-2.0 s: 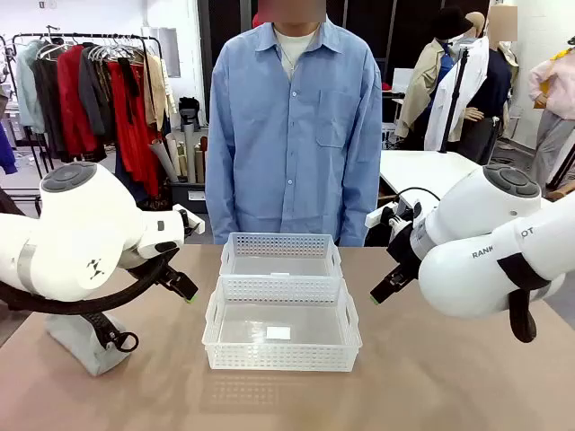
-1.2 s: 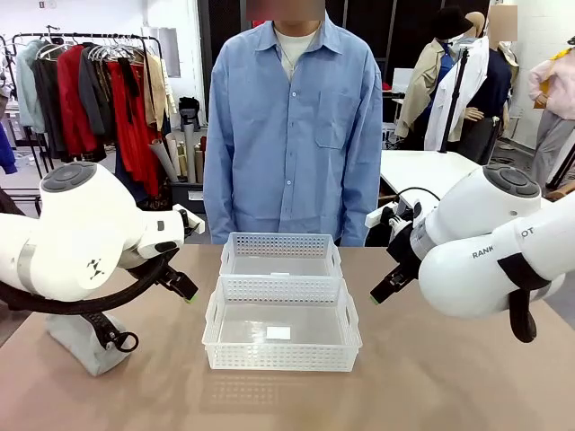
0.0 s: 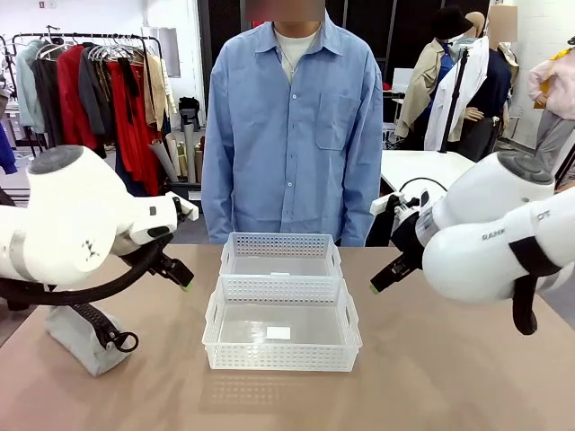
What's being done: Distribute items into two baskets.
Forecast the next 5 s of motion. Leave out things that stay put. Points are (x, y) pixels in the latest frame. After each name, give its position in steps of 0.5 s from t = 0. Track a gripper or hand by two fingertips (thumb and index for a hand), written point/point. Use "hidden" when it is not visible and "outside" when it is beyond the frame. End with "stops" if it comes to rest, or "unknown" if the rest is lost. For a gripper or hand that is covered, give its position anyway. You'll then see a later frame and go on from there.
human hand: outside outside outside outside (250, 211)/(246, 219) (216, 177)/(200, 185) (167, 237)/(124, 243) (163, 253)/(119, 266) (163, 258)/(118, 270) (164, 257)/(120, 268) (166, 254)/(121, 265)
robot's left gripper: (188, 288)/(159, 272) (161, 254)/(134, 240) (100, 226)/(77, 215) (58, 213)/(38, 205) (43, 209)/(25, 203) (34, 210)/(19, 203) (35, 210)/(19, 203) (35, 211)/(19, 204) (35, 211)/(19, 204) (43, 219)/(23, 213) (58, 246)/(24, 241)
robot's right gripper: (403, 273)/(375, 290) (421, 248)/(393, 261) (463, 203)/(438, 207) (524, 207)/(502, 208) (570, 222)/(551, 220) outside/(565, 227) stops

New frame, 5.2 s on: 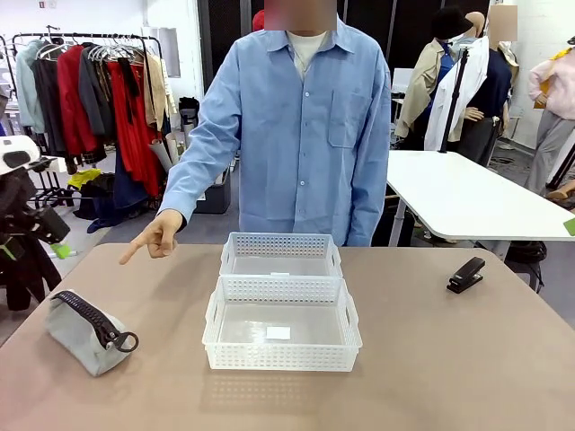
gray zippered pencil case: (88, 333) (88, 333) (88, 333) (88, 333) (88, 333) (89, 333) (89, 335) (87, 326) (88, 302) (84, 276) (76, 231)
human hand: (166, 252)/(121, 263) (168, 256)/(124, 267) (170, 257)/(127, 268) (171, 257)/(129, 269) (172, 253)/(131, 265) (192, 240)/(168, 250) (220, 225)/(222, 233) outside outside outside outside
robot's left gripper: (63, 255)/(22, 254) (81, 262)/(32, 272) (95, 278)/(45, 290) (105, 294)/(58, 308) (108, 312)/(61, 326) (106, 317)/(65, 330) (96, 323)/(78, 328) (89, 324)/(86, 325) (93, 314)/(90, 315) (99, 271)/(97, 271) (85, 223)/(84, 222)

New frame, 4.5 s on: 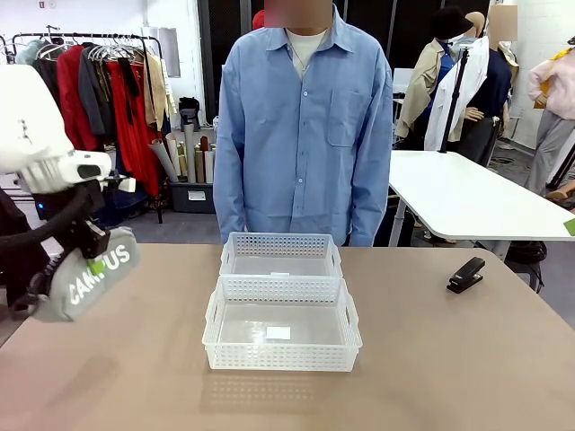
gray zippered pencil case: (84, 276) (76, 231) (71, 205) (70, 207) (70, 207) (70, 207) (70, 207) (72, 208) (72, 222) (79, 247) (105, 264)
human hand: outside outside outside outside (275, 180)/(267, 180) (303, 129)/(286, 122) (297, 194)/(279, 208) (294, 198)/(276, 211) (293, 199)/(275, 212) (294, 201)/(276, 215) (296, 203)/(278, 217)
robot's left gripper: (99, 271)/(97, 271) (85, 223)/(84, 222) (84, 205)/(83, 204) (84, 205)/(84, 204) (84, 205)/(84, 204) (84, 205)/(84, 204) (84, 205)/(84, 204) (84, 205)/(84, 204) (88, 211)/(87, 210) (84, 249)/(84, 247) (122, 262)/(123, 261)

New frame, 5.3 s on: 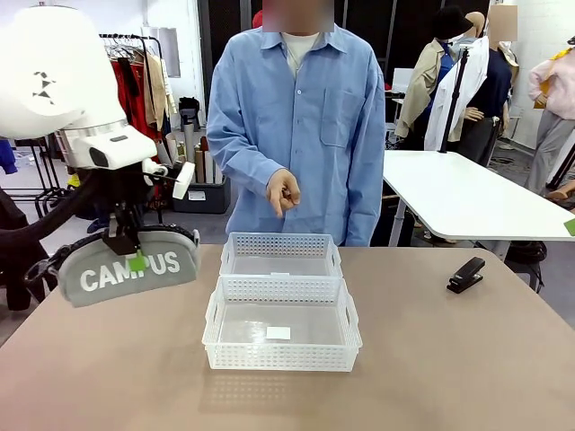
gray zippered pencil case: (127, 266) (167, 275) (190, 290) (76, 268) (62, 271) (58, 269) (56, 268) (56, 268) (56, 268) (58, 268) (110, 239)
human hand: (297, 202)/(279, 217) (298, 201)/(281, 215) (299, 166)/(277, 122) (293, 171)/(270, 134) (286, 170)/(263, 136) (288, 173)/(266, 140) (292, 180)/(271, 164) (297, 189)/(277, 201) (297, 198)/(279, 223) (290, 194)/(274, 221) (290, 192)/(275, 220)
robot's left gripper: (141, 266)/(141, 264) (177, 278)/(178, 276) (199, 294)/(200, 292) (93, 271)/(95, 269) (73, 274)/(75, 273) (65, 271)/(68, 269) (65, 272)/(68, 270) (65, 272)/(68, 270) (65, 272)/(68, 270) (69, 270)/(71, 269) (119, 244)/(120, 243)

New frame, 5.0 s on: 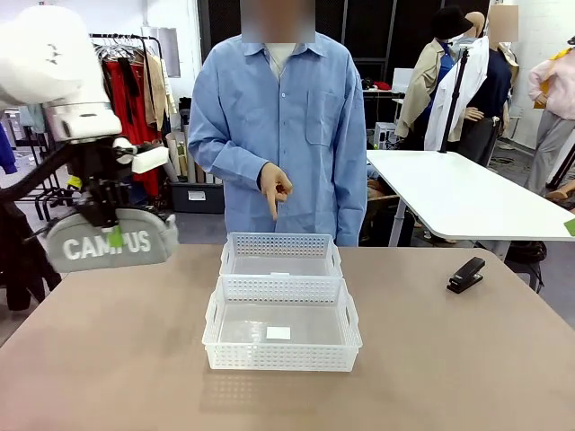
gray zippered pencil case: (110, 239) (153, 235) (190, 221) (218, 218) (234, 223) (254, 224) (269, 235) (274, 249) (276, 257) (277, 264) (278, 272)
human hand: (290, 192)/(275, 220) (290, 193)/(275, 221) (297, 191)/(279, 219) (301, 190)/(284, 216) stops
robot's left gripper: (119, 244)/(120, 243) (160, 239)/(162, 238) (196, 226)/(197, 225) (224, 223)/(225, 222) (239, 227)/(240, 226) (262, 229)/(262, 228) (274, 237)/(275, 236) (280, 249)/(281, 247) (283, 264)/(283, 263) (283, 271)/(284, 270) (281, 275)/(285, 264)

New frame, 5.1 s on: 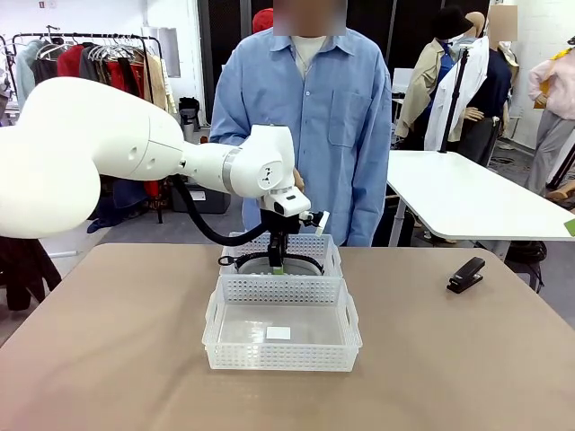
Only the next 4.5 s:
robot's left gripper: (281, 274)/(285, 261) (276, 264)/(283, 245) (266, 238)/(274, 220) (261, 231)/(269, 213) (263, 229)/(271, 212) (263, 229)/(271, 212) (255, 218)/(260, 200) (189, 175)/(186, 156) (117, 178)/(105, 158) (65, 184)/(42, 169)

